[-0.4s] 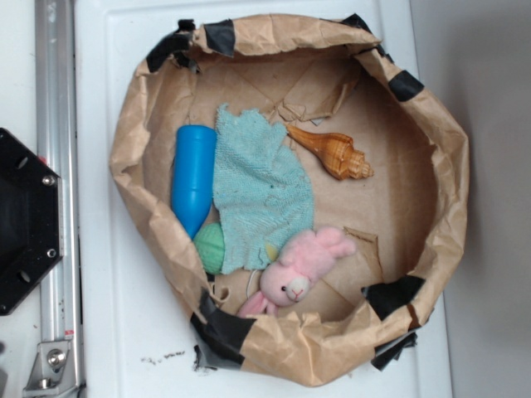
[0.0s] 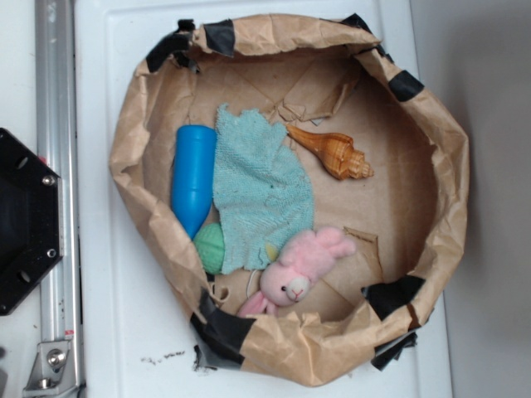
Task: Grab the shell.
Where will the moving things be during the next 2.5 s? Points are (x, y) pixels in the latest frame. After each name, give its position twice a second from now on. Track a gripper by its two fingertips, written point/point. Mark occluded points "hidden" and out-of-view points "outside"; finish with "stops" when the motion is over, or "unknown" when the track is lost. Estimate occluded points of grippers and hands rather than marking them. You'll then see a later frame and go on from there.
black robot gripper: outside (222, 124)/(214, 199) (288, 111)/(277, 177) (327, 109)/(314, 169) (334, 143)/(320, 199) (377, 137)/(363, 192)

